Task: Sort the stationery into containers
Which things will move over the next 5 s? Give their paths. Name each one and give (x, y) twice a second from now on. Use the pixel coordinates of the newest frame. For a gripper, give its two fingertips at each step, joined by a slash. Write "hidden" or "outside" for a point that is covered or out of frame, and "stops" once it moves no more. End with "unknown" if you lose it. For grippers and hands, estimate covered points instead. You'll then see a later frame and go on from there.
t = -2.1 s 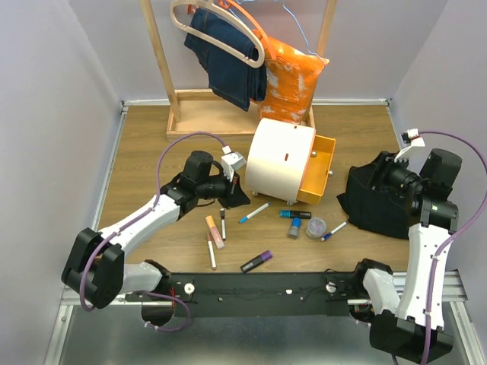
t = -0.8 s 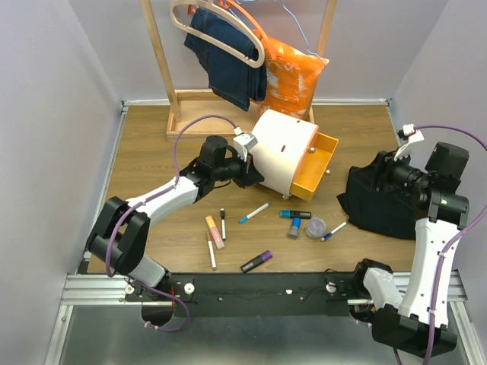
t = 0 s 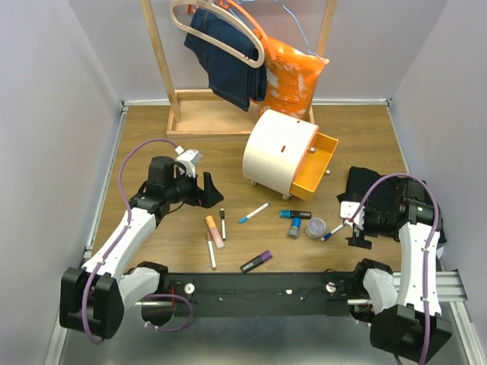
clear round tub of paper clips: (316, 227) (316, 227) (316, 227) (316, 227) (317, 223) (319, 196) (314, 176) (311, 171) (312, 174) hidden (310, 177)
robot's left gripper: (205, 192)/(223, 197) (192, 190)/(211, 193) (191, 186)/(210, 190) (190, 186)/(209, 189) (189, 188)/(208, 191) (190, 184)/(209, 186) (191, 184)/(210, 187) (190, 185)/(208, 188) (190, 188)/(209, 190) stops
robot's right gripper: (345, 237)/(348, 209) (339, 243)/(337, 217) (322, 231)/(319, 207) (317, 239)/(313, 216) (315, 234)/(313, 219) (320, 205)/(322, 186) (310, 178)/(317, 162) (308, 177)/(315, 162) (307, 179)/(313, 165) (306, 181)/(313, 167) (308, 178)/(318, 161)

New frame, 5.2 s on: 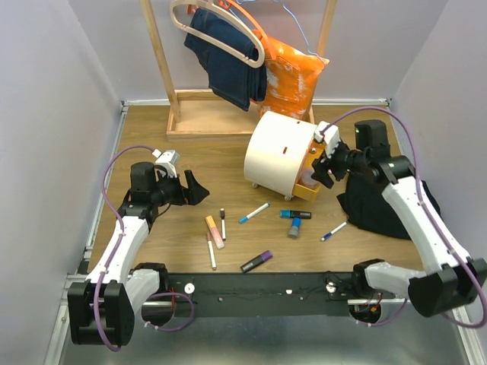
robot's right gripper: (311, 176)/(322, 159) (324, 205)/(329, 184) (310, 201)/(321, 193) (311, 203)/(323, 207) (307, 206)/(316, 205) (294, 224)/(284, 205) (304, 239)/(287, 230) (304, 240)/(289, 233) (298, 238)/(289, 232) (276, 218)/(270, 211) (272, 190)/(274, 181)

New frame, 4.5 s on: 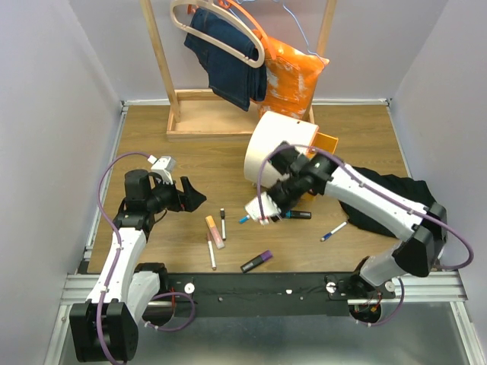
yellow drawer: (315, 167) (315, 167) (315, 167) (315, 167) (315, 167) (315, 167) (315, 167) (312, 166) (303, 164) (296, 161) (294, 160)
robot's left gripper: (187, 194)/(205, 196) (187, 191)/(205, 194) (185, 184)/(204, 187) (184, 181)/(203, 185) (183, 183)/(202, 186) (184, 182)/(203, 184) (197, 146)/(211, 145) (224, 147)/(238, 149) (231, 153)/(244, 155) (232, 153)/(245, 156) (224, 156)/(238, 160)
robot's right gripper: (272, 214)/(266, 206) (276, 184)/(279, 175) (321, 129)/(330, 128) (324, 129)/(332, 131) (320, 133)/(330, 137) (343, 145)/(343, 145) (333, 164)/(333, 164) (327, 161)/(327, 161) (319, 154)/(319, 154) (310, 150)/(310, 150) (328, 165)/(332, 170)

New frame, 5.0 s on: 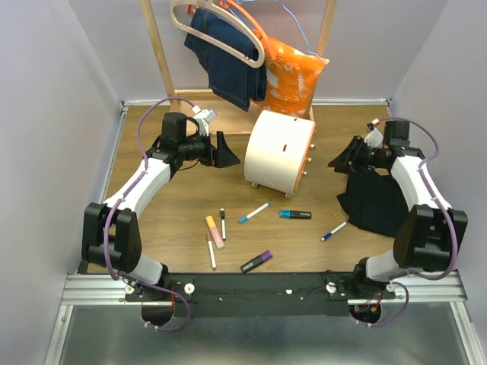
orange drawer: (300, 151) (300, 151) (300, 151) (300, 151) (300, 151) (307, 154) (315, 157) stops
robot's left gripper: (225, 156)/(239, 160) (203, 160)/(219, 164) (200, 161)/(217, 165) (199, 162)/(216, 166) (199, 161)/(216, 165) (199, 163)/(216, 166) (200, 167)/(217, 169) (201, 167)/(217, 170) (201, 169)/(217, 171) (201, 173)/(218, 181) (198, 202)/(216, 208)
robot's right gripper: (327, 165)/(332, 169) (324, 148)/(324, 153) (320, 143)/(320, 149) (312, 144)/(312, 148) (313, 146)/(312, 148) (323, 149)/(323, 151) (330, 159)/(330, 161) (336, 171)/(336, 171) (338, 164)/(338, 168) (350, 166)/(356, 162) (354, 181)/(363, 174)

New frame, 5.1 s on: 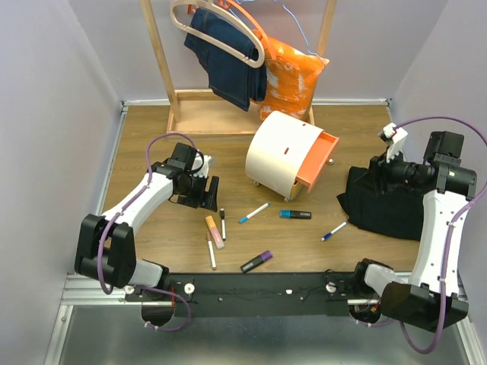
pink highlighter with orange cap: (215, 232) (215, 232) (215, 232) (216, 233) (215, 232) (213, 231) (230, 182) (262, 155) (297, 138) (309, 144) (316, 147)
white marker with black cap: (223, 224) (223, 224) (223, 224) (223, 224) (232, 224) stops
white marker with brown cap: (212, 252) (212, 252) (212, 252) (212, 252) (210, 252) (195, 254) stops
robot's left gripper: (198, 206)/(217, 210) (200, 226)/(215, 224) (205, 228)/(219, 226) (211, 226)/(222, 225) (211, 225)/(219, 226) (212, 225)/(218, 226) (232, 175)/(238, 177) (266, 134)/(270, 137) (299, 129)/(303, 133) (314, 139)/(318, 143) (318, 140)/(323, 144)
robot's right gripper: (355, 182)/(364, 175) (358, 186)/(368, 178) (360, 190)/(371, 182) (363, 191)/(375, 183) (362, 193)/(372, 185) (361, 194)/(370, 188) (365, 181)/(375, 176) (370, 167)/(380, 165) (368, 167)/(378, 167) (365, 169)/(375, 170) (364, 169)/(374, 170)

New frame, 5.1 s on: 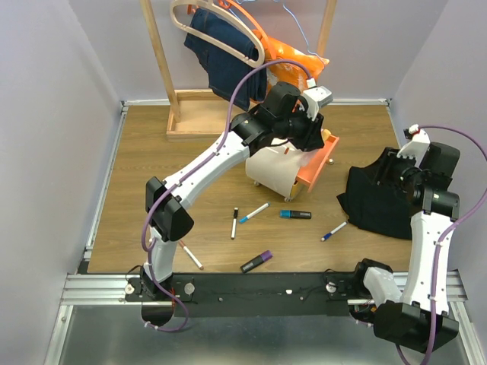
black highlighter with purple cap: (256, 262) (256, 262) (256, 262) (256, 262) (256, 262) (256, 262) (256, 262) (256, 262) (256, 262) (257, 260) (263, 247)
robot's left gripper: (319, 141)/(323, 145) (319, 144)/(324, 147) (318, 141)/(323, 144) (325, 147)/(330, 151) (318, 139)/(328, 146) (292, 136)/(310, 151) (226, 213)/(237, 225) (245, 244)/(253, 258) (249, 253)/(258, 268) (254, 257)/(260, 264) (259, 253)/(261, 257)
robot's right gripper: (364, 169)/(373, 170) (364, 169)/(373, 170) (364, 168)/(373, 170) (363, 169)/(373, 170) (363, 169)/(373, 170) (360, 171)/(370, 171) (357, 178)/(368, 176) (359, 178)/(371, 176) (362, 177)/(374, 175) (363, 177)/(375, 174) (365, 169)/(377, 167)

